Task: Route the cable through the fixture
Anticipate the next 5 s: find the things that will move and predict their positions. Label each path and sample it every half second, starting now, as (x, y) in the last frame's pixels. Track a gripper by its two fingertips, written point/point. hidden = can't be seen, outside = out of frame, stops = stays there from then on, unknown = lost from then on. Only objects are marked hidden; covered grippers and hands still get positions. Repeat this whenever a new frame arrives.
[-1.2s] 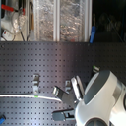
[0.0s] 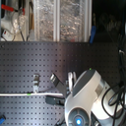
white cable with green tape: (61, 95) (61, 92) (61, 90) (61, 89) (62, 88) stops
robot's right gripper: (70, 60)/(70, 59) (66, 58)/(66, 57) (60, 52)/(60, 51) (63, 56)/(63, 55) (62, 54)/(62, 53) (62, 56)/(63, 55) (61, 55)/(61, 54) (61, 56)/(61, 55) (61, 55)/(61, 54) (61, 57)/(61, 56) (60, 57)/(60, 56)

